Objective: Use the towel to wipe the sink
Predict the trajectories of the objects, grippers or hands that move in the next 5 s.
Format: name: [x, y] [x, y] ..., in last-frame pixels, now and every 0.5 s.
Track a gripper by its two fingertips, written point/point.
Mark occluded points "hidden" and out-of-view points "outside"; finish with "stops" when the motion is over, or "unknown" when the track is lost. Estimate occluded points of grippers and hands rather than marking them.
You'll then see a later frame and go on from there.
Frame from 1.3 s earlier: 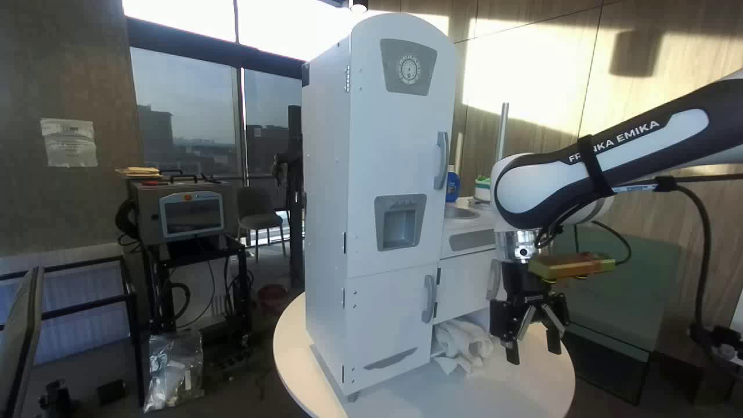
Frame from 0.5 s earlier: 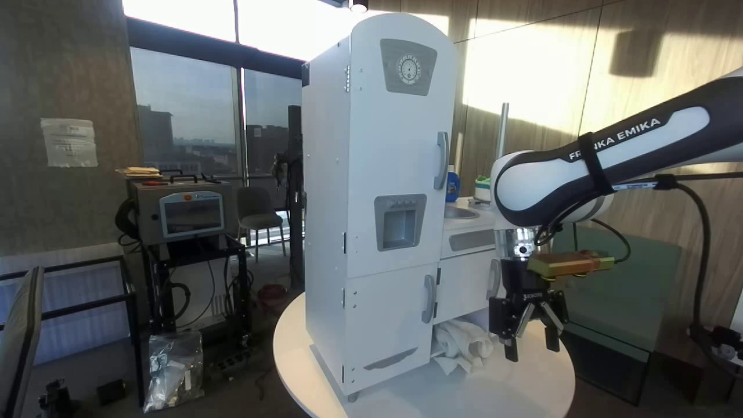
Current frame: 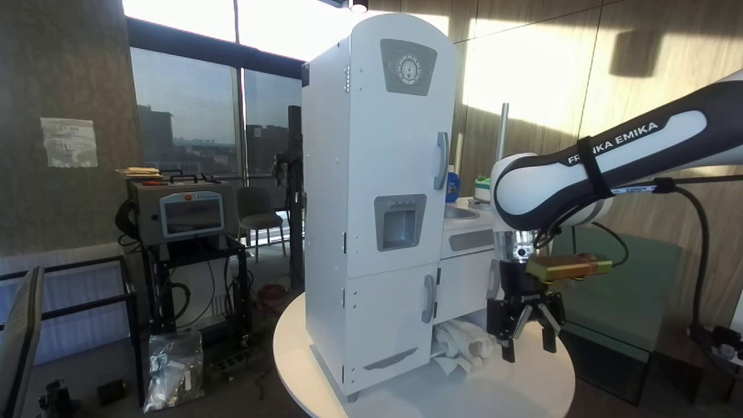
white towel: [462, 346] [462, 346] [462, 346] [462, 346] [462, 346] [462, 346] [462, 346] [461, 345] [465, 347] [475, 348] [488, 347]
gripper: [548, 350]/[510, 360] [509, 357]/[472, 361] [508, 367]/[471, 370] [519, 342]/[483, 343] [500, 339]/[467, 339] [483, 363]/[453, 365] [476, 363]/[448, 365] [467, 365]/[453, 368] [466, 371]/[462, 372] [489, 380]/[483, 381] [499, 355]/[492, 355]

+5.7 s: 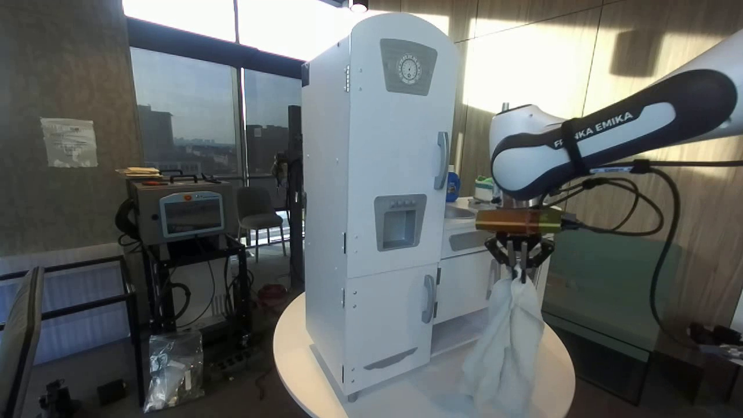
white towel: [506, 346] [503, 279] [497, 220] [473, 214] [469, 236] [468, 242] stops
gripper: [522, 282]/[515, 281] [540, 203]/[533, 203] [515, 144]/[509, 144] [474, 139]/[469, 139] [460, 165]/[456, 165] [456, 176]/[451, 176] [469, 176]/[465, 176] [476, 184]/[471, 184] [481, 182]/[463, 183] [488, 171]/[463, 172] [488, 174]/[462, 176]

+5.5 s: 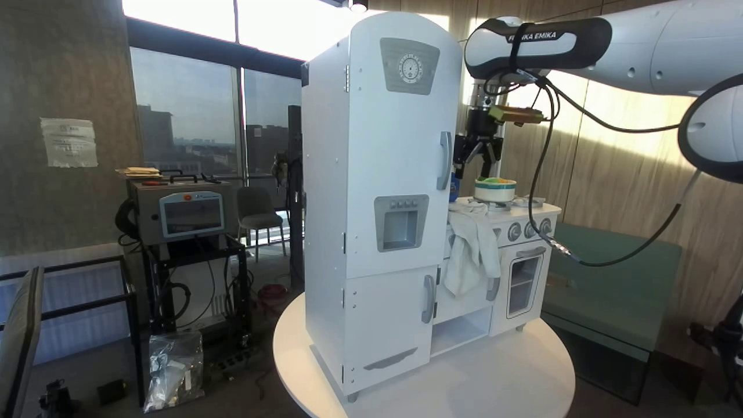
gripper: [485, 177]/[461, 179] [476, 177]/[453, 178] [476, 180]/[452, 180] [483, 178]/[460, 179] [496, 189]/[472, 189] [485, 209]/[462, 208] [476, 215]/[455, 214] [465, 222]/[456, 222] [459, 209]/[458, 209] [457, 180]/[455, 180] [474, 173]/[463, 174]

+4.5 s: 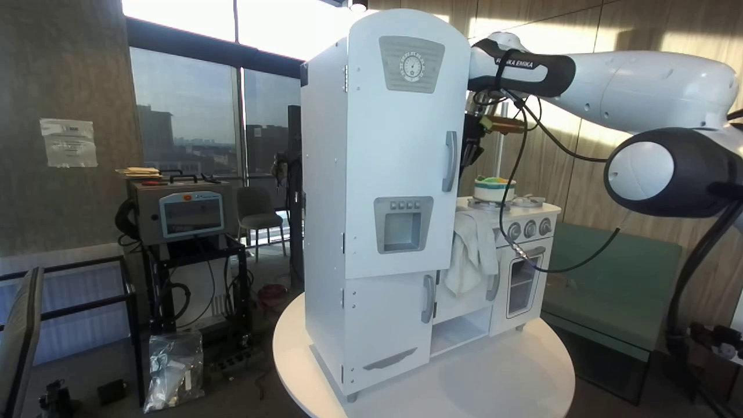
white towel: [471, 246] [471, 246] [471, 246] [471, 246] [471, 246] [471, 246] [473, 245] [477, 239] [479, 230] [471, 208] [465, 202]
tall white toy fridge door: [404, 147] [407, 147] [411, 147] [405, 147] [385, 147] [346, 147] [308, 147] [294, 147] [283, 147] stops
gripper: [458, 179]/[456, 179] [476, 172]/[464, 174] [507, 171]/[482, 175] [514, 176]/[489, 175] [494, 202]/[472, 201] [484, 217]/[464, 219] [479, 216]/[470, 218] [476, 214]/[473, 215] [469, 202]/[466, 202] [450, 174]/[447, 175] [449, 169]/[446, 170]

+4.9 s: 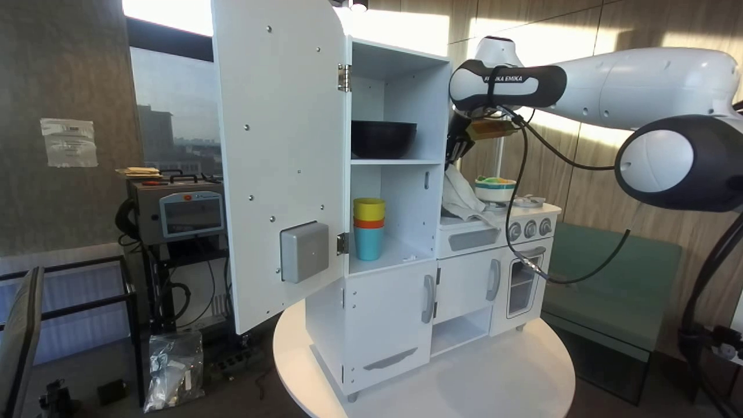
white towel: [464, 201] [467, 206] [469, 210] [470, 214] [470, 214] [470, 215] [469, 219] [464, 218] stops
gripper: [448, 168]/[445, 169] [460, 183]/[457, 184] [460, 214]/[457, 215] [458, 225]/[455, 225] [450, 227]/[448, 227] [456, 223]/[454, 224] [453, 225]/[451, 225] [448, 225]/[446, 225] [467, 218]/[465, 218] [459, 209]/[457, 210] [465, 191]/[463, 192]

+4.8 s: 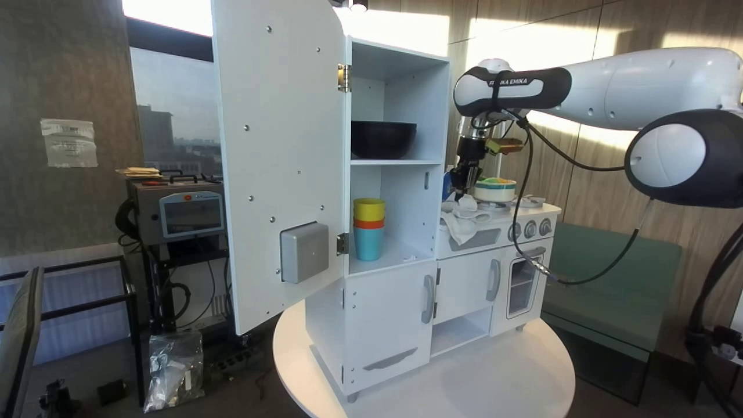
white towel: [464, 218] [468, 206] [489, 182] [495, 186] [501, 195] [496, 228] [504, 260] [515, 289] [518, 317] [496, 348] [482, 387]
gripper: [462, 201]/[460, 202] [473, 173]/[471, 174] [491, 141]/[489, 141] [500, 142]/[497, 143] [508, 148]/[504, 148] [506, 192]/[502, 193] [530, 195]/[526, 196] [532, 240]/[528, 241] [517, 274]/[513, 274] [507, 295]/[502, 296] [510, 282]/[488, 282]

